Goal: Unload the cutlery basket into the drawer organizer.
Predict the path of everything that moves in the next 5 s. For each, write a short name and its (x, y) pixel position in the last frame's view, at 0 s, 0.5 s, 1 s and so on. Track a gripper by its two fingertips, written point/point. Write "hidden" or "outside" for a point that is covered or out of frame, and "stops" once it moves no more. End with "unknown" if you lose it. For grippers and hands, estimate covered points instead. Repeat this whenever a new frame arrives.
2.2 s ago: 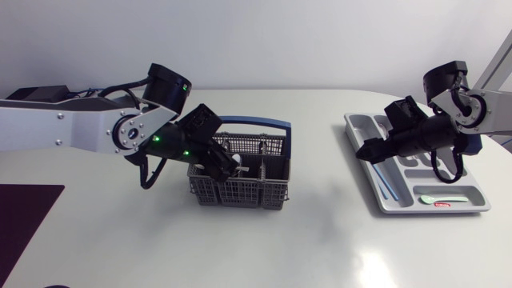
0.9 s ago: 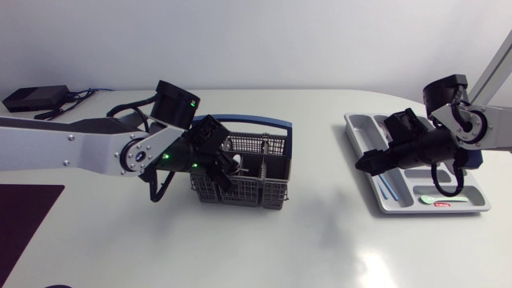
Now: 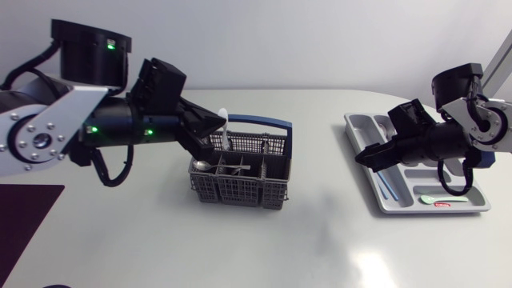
white plastic spoon: (225, 130) (226, 158) (241, 172) (256, 186) (271, 201) (353, 187) (425, 176) (452, 182) (456, 188) (443, 202) (443, 202)
robot's left gripper: (226, 119)/(227, 120) (222, 147)/(222, 147) (250, 176)/(250, 176) (268, 184)/(268, 184) (267, 172)/(271, 185) (229, 118)/(250, 142) (227, 130)/(247, 158) (220, 138)/(239, 166) (216, 142)/(234, 170) (222, 145)/(239, 173) (232, 152)/(245, 176)
robot's right gripper: (354, 161)/(373, 155) (308, 170)/(324, 153) (267, 213)/(275, 183) (260, 214)/(263, 194) (261, 214)/(262, 212) (333, 192)/(334, 192) (422, 182)/(422, 182) (449, 186)/(449, 186) (451, 197)/(453, 194) (451, 206)/(463, 189) (433, 203)/(449, 185)

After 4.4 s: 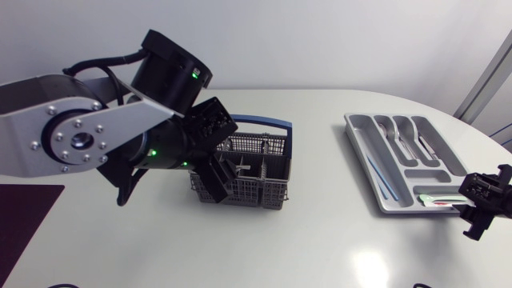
round-bowled metal spoon: (230, 157) hidden hidden hidden hidden hidden hidden hidden (266, 154) (273, 156) (278, 157)
robot's left gripper: (218, 141)/(236, 170) (229, 151)/(243, 176) (233, 156)/(244, 178) (236, 159)/(244, 176) (237, 164)/(241, 173) (238, 167)/(238, 168) (229, 149)/(229, 149) (229, 140)/(229, 141) (245, 133)/(245, 133) (254, 136)/(254, 136) (256, 137)/(257, 137)
robot's right gripper: (451, 209)/(460, 194) (435, 204)/(450, 185) (428, 208)/(445, 189) (428, 207)/(444, 188) (428, 207)/(444, 188) (424, 208)/(440, 189) (420, 208)/(436, 189) (402, 210)/(417, 189) (336, 195)/(351, 165) (280, 181)/(294, 155) (264, 162)/(271, 150)

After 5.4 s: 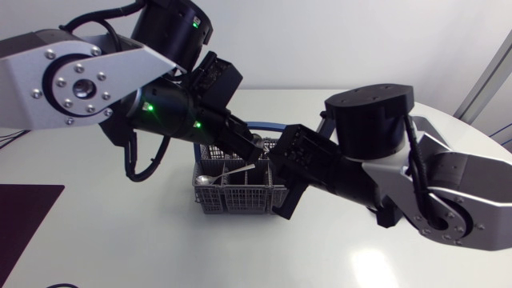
round-bowled metal spoon: (275, 156) (276, 165) (368, 182) (417, 191) (444, 191) (448, 196) (442, 201) stops
robot's left gripper: (253, 138)/(253, 138) (237, 98)/(267, 113) (196, 99)/(225, 117) (183, 112)/(211, 134) (172, 127)/(199, 152) (162, 134)/(189, 159) (151, 148)/(178, 174) (154, 156)/(180, 182) (159, 158)/(182, 182) (161, 158)/(183, 183) (161, 163)/(183, 187)
robot's right gripper: (267, 156)/(268, 154) (272, 166)/(273, 166) (360, 186)/(360, 186) (409, 193)/(409, 193) (443, 194)/(443, 193) (443, 205)/(441, 198) (409, 196)/(406, 176) (306, 195)/(303, 172) (244, 188)/(242, 167) (229, 182)/(228, 168) (228, 178)/(226, 168)

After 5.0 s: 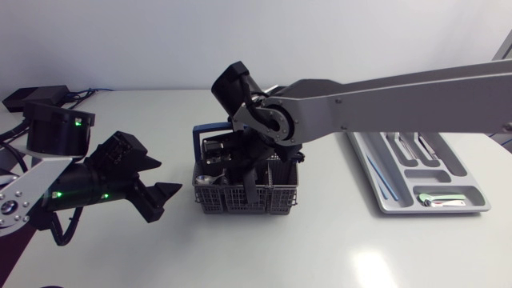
oval metal teaspoon: (224, 174) (224, 174) (224, 176) hidden hidden hidden (267, 181) (356, 191) (394, 194) (419, 194) (444, 194)
robot's right gripper: (228, 178)/(226, 168) (232, 179)/(230, 169) (230, 176)/(228, 167) (232, 180)/(232, 177) (234, 179)/(234, 179) (234, 155)/(234, 155) (270, 179)/(270, 179) (358, 195)/(358, 195) (411, 203)/(411, 203) (448, 191)/(448, 191) (442, 195)/(443, 191)

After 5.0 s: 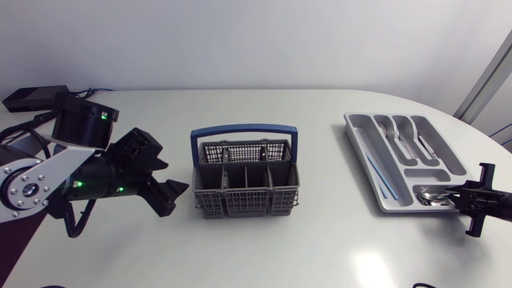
gray cutlery basket with blue handle: (245, 174) (245, 174) (245, 174) (243, 171) (241, 166) stops
robot's left gripper: (168, 165)/(190, 188) (161, 160)/(184, 183) (160, 167)/(182, 188) (171, 181)/(187, 198) (178, 168)/(194, 184) (177, 165)/(193, 180) (160, 151)/(180, 168) (121, 123)/(154, 145) (85, 123)/(126, 141) (67, 140)/(114, 152) (67, 169)/(113, 175)
robot's right gripper: (442, 195)/(443, 191) (455, 187)/(460, 166) (370, 184)/(374, 160) (305, 179)/(306, 174) (290, 175)/(291, 173) (290, 175)/(290, 173) (302, 167)/(305, 159) (342, 157)/(366, 127) (381, 144)/(423, 116) (398, 157)/(450, 138) (401, 175)/(449, 171)

